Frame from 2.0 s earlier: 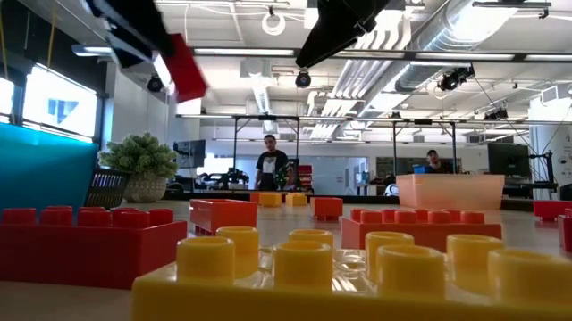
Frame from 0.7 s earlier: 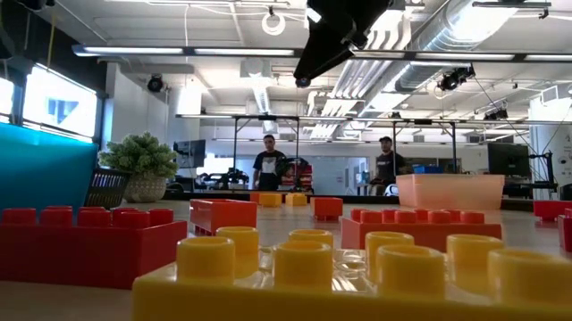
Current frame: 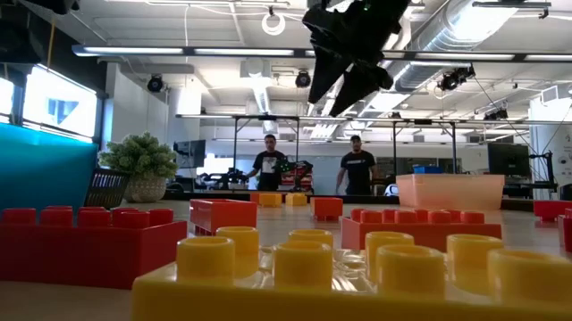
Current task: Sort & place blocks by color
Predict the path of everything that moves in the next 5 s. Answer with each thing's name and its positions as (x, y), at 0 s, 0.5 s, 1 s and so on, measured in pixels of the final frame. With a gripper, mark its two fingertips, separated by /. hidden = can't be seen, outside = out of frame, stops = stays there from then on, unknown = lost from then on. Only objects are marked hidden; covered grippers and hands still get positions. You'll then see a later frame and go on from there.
orange block: (326, 209) (326, 209) (326, 209) (326, 209) (350, 208) (349, 180) (355, 151) (385, 122) (410, 126) (432, 151) (441, 166)
robot's left gripper: outside (45, 116)/(17, 105) (125, 111)/(112, 105) (144, 96)/(134, 90) (145, 96)/(135, 90) (155, 92)/(149, 85) (154, 92)/(151, 85) (203, 79)/(206, 73) (245, 65)/(252, 64) (254, 70)/(260, 65) (267, 49)/(270, 37)
robot's right gripper: (312, 106)/(332, 118) (315, 128)/(340, 140) (307, 167)/(335, 178) (308, 196)/(338, 204) (320, 213)/(335, 216) (319, 199)/(329, 200) (335, 147)/(342, 148) (368, 110)/(375, 110) (397, 130)/(404, 128) (417, 160)/(424, 158) (427, 175)/(434, 172)

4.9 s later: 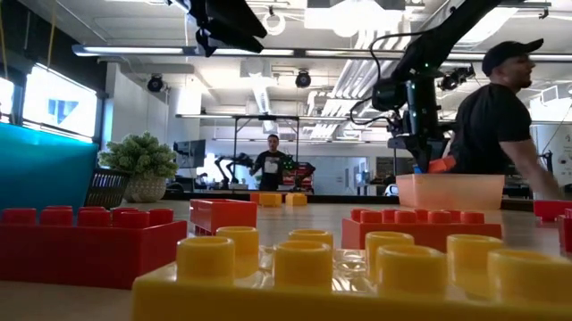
orange block: (441, 166) (444, 166) (442, 167) (438, 195) (430, 198) stops
robot's left gripper: (265, 53)/(269, 41) (274, 59)/(276, 46) (293, 25)/(293, 5) outside outside outside outside outside outside (361, 81)/outside (347, 208)/(326, 159)
robot's right gripper: (426, 174)/(433, 171) (430, 176)/(438, 172) (426, 177)/(434, 174) (424, 178)/(437, 173) (421, 156)/(436, 152) (412, 130)/(429, 129) (407, 127)/(424, 126) (408, 127)/(425, 127) (410, 127)/(427, 125) (414, 126)/(431, 123) (408, 123)/(426, 121)

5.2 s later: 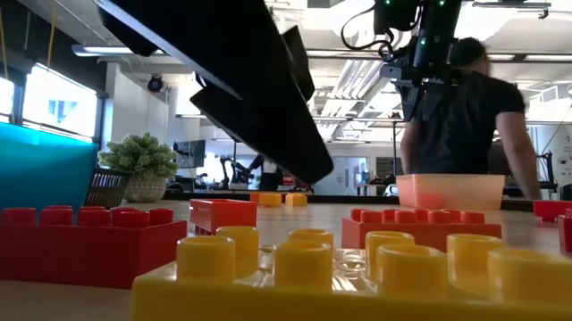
yellow block: (357, 282) (357, 282) (357, 282) (362, 282) (400, 278) (353, 214) (282, 15) hidden (159, 83) (109, 123) hidden
robot's left gripper: (341, 221)/(318, 190) outside outside outside outside (348, 252)/(342, 261) (293, 52)/(289, 39) (215, 11)/(213, 3) (159, 94)/(163, 92) (83, 129)/(87, 130) (62, 154)/(60, 158)
robot's right gripper: (408, 122)/(425, 121) (407, 122)/(424, 121) (404, 122)/(422, 121) (403, 121)/(421, 121) (403, 121)/(421, 121) (403, 122)/(421, 121) (403, 122)/(420, 121) (402, 122)/(418, 122) (386, 117)/(399, 117) (400, 121)/(413, 121) (391, 111)/(409, 117)

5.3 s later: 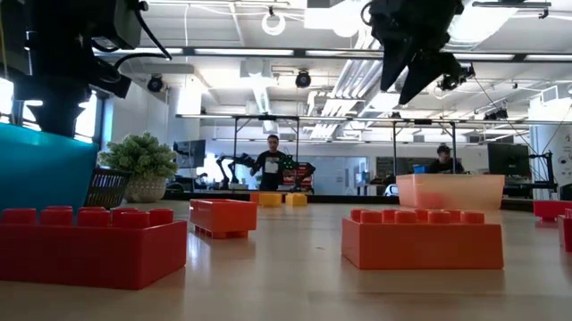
orange block: (422, 240) (422, 240) (422, 240) (422, 240) (422, 240) (413, 238) (406, 239) (399, 233) (352, 181) (364, 154) (386, 135)
robot's left gripper: (68, 155)/(66, 159) (78, 156)/(78, 160) (77, 156)/(78, 160) (79, 156)/(80, 160) (84, 156)/(86, 159) (84, 156)/(86, 159) (84, 156)/(86, 159) (85, 156)/(87, 159) (94, 156)/(96, 158) (119, 153)/(121, 154) (133, 149)/(132, 150)
robot's right gripper: (383, 92)/(400, 104) (393, 62)/(402, 83) (394, 50)/(387, 77) (419, 85)/(392, 107) (433, 145)/(394, 159) (470, 241)/(415, 235) (463, 264)/(409, 250) (427, 260)/(405, 253) (365, 193)/(363, 190) (355, 148)/(362, 146) (392, 143)/(400, 139)

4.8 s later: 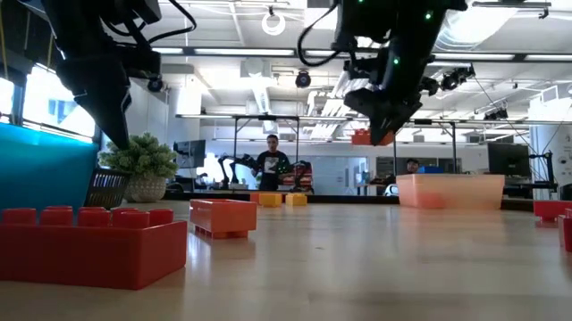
orange block: (372, 137) (408, 132) (434, 145) (445, 154) (446, 165) (449, 184) (451, 199) stops
robot's left gripper: (129, 150)/(128, 151) (136, 149)/(135, 149) (142, 147)/(140, 147) (212, 102)/(215, 93) (244, 73)/(249, 64) (261, 99)/(265, 96) (270, 138)/(277, 136) (274, 158)/(288, 153) (268, 179)/(283, 175) (264, 180)/(280, 177) (258, 184)/(273, 180)
robot's right gripper: (376, 145)/(384, 141) (409, 138)/(418, 134) (437, 148)/(446, 144) (449, 160)/(457, 157) (446, 163)/(457, 158) (445, 163)/(458, 157) (443, 164)/(456, 159) (442, 164)/(455, 159) (441, 164)/(454, 159) (436, 164)/(449, 159) (435, 164)/(448, 159)

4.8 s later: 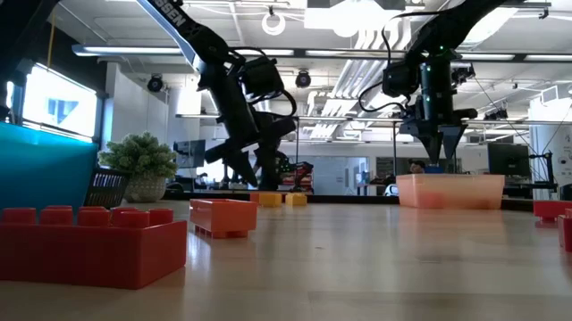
robot's left gripper: (257, 184)/(273, 181) (264, 172)/(278, 167) (256, 117)/(268, 110) (217, 82)/(228, 75) (179, 88)/(190, 85) stops
robot's right gripper: (436, 164)/(449, 159) (423, 163)/(435, 159) (380, 143)/(393, 142) (331, 118)/(344, 123) (290, 67)/(301, 76) (275, 76)/(285, 85) (268, 129)/(278, 136) (259, 149)/(270, 154) (264, 164)/(274, 168) (266, 192)/(275, 191) (267, 198)/(277, 196)

